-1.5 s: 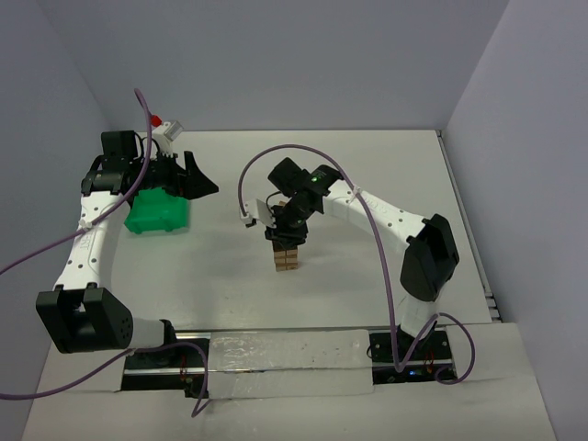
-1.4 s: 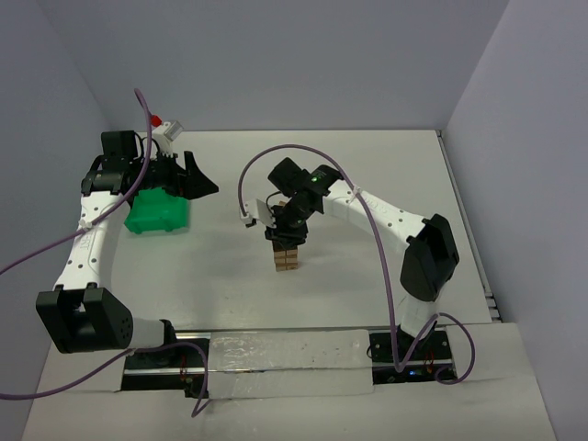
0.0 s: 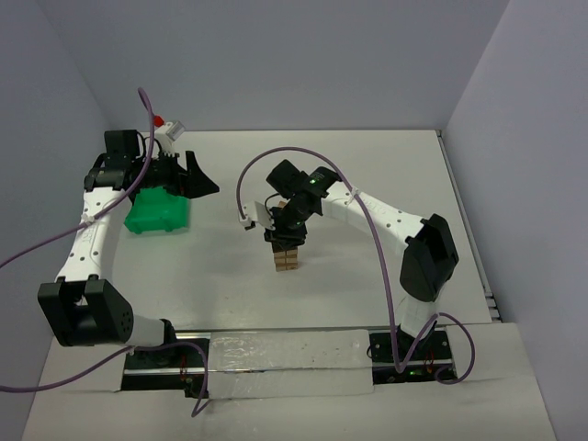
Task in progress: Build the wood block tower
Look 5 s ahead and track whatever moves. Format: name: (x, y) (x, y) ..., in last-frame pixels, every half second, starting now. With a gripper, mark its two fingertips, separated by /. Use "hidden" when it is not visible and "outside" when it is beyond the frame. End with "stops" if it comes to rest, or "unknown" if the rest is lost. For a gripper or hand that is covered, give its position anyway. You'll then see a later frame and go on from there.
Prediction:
left gripper: (220, 190)/(214, 185) (220, 190)/(214, 184) (220, 189)/(214, 184) (221, 191)/(220, 185) (224, 193)/(231, 188) (227, 196)/(243, 191) (246, 191)/(263, 189) (262, 203)/(276, 204) (268, 213)/(281, 216) (273, 220)/(284, 222) (275, 222)/(285, 223)
right gripper: (282, 251)/(282, 237) (282, 250)/(282, 237) (283, 249)/(283, 236) (285, 237)/(290, 229) (288, 214)/(304, 216) (292, 192)/(318, 203) (319, 199)/(342, 210) (330, 211)/(351, 220) (332, 215)/(352, 224) stops

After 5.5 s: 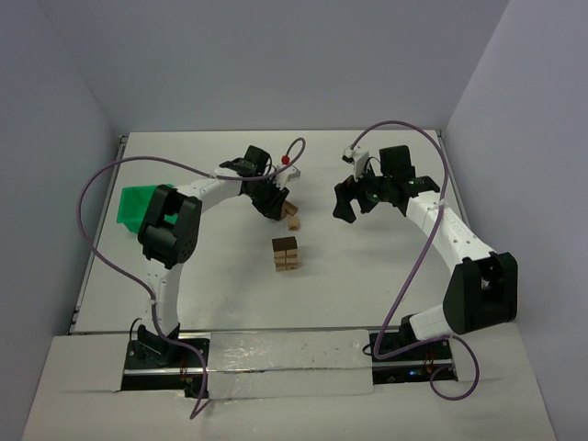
wooden cube with letter N: (279, 214) (268, 209) (260, 201) (272, 226) (276, 235) (277, 239) stops
left gripper: (274, 219)/(282, 217) (262, 215)/(270, 211) (254, 209)/(260, 203) (268, 234)/(275, 221) (272, 242)/(279, 229) (273, 245)/(280, 233) stops

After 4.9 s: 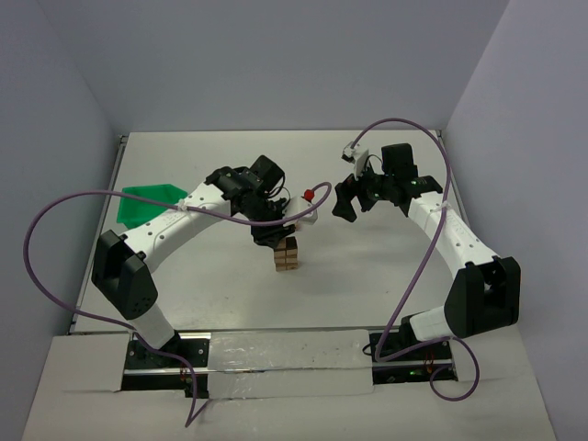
left gripper: (276, 247)/(283, 236) (260, 230)/(274, 221) (244, 213)/(265, 205) (232, 195)/(255, 188) (225, 184)/(247, 176) stops
right gripper: (332, 213)/(353, 221) (329, 216)/(349, 222) (326, 219)/(346, 223) (310, 218)/(325, 226) (293, 217)/(303, 229) (287, 221)/(298, 233) (285, 221)/(296, 229) (293, 217)/(302, 225) (296, 212)/(306, 222) (287, 210)/(303, 224) (275, 216)/(293, 230)

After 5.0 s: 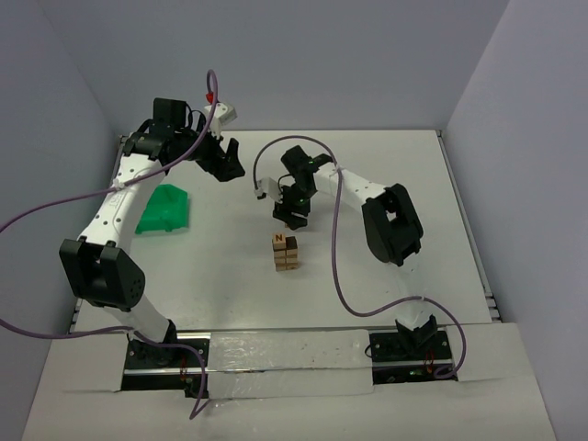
wooden cube with letter O: (290, 220) (290, 220) (300, 215) (313, 205) (311, 213) (304, 228) (299, 234) (296, 237) (294, 239) stops
left gripper: (223, 181)/(244, 174) (223, 181)/(245, 174) (223, 181)/(245, 174) (224, 180)/(246, 174) (225, 184)/(247, 179) (224, 190)/(246, 186) (223, 193)/(246, 187) stops
right gripper: (275, 216)/(293, 230) (281, 218)/(292, 228) (294, 212)/(302, 221) (309, 200)/(316, 211) (308, 207)/(316, 219) (300, 222)/(308, 234) (296, 229)/(303, 240) (293, 232)/(300, 243) (291, 234)/(298, 245) stops

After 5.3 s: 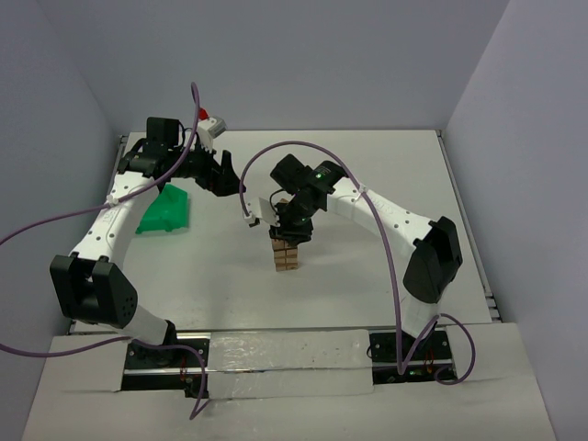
oblong wooden block: (288, 207) (288, 207) (288, 207) (288, 207) (288, 207) (288, 207) (287, 209) (280, 206) (262, 192) (256, 174) (269, 211)
left gripper: (223, 196)/(246, 190) (223, 196)/(246, 191) (224, 189)/(247, 185) (234, 181)/(256, 180) (252, 198)/(267, 189) (270, 220)/(277, 201) (277, 223)/(285, 203) (271, 218)/(278, 199) (255, 199)/(259, 187) (247, 183)/(253, 171) (260, 219)/(265, 207)
right gripper: (288, 235)/(293, 245) (282, 236)/(293, 248) (292, 227)/(305, 242) (324, 220)/(343, 228) (338, 223)/(361, 227) (344, 225)/(367, 229) (344, 226)/(367, 229) (342, 222)/(365, 226) (339, 218)/(362, 221) (337, 214)/(359, 218) (337, 210)/(358, 215)

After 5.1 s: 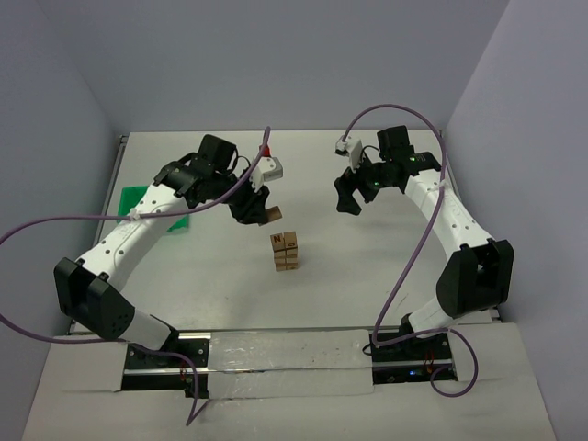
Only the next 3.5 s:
oblong wooden block: (270, 216) (280, 225) (283, 229) (284, 231) stops
left gripper: (262, 223)/(266, 211) (273, 232)/(277, 220) (277, 236)/(282, 223) (279, 238)/(284, 225) (280, 240)/(286, 225) (281, 244)/(289, 224) (282, 248)/(292, 222) (277, 240)/(287, 210)

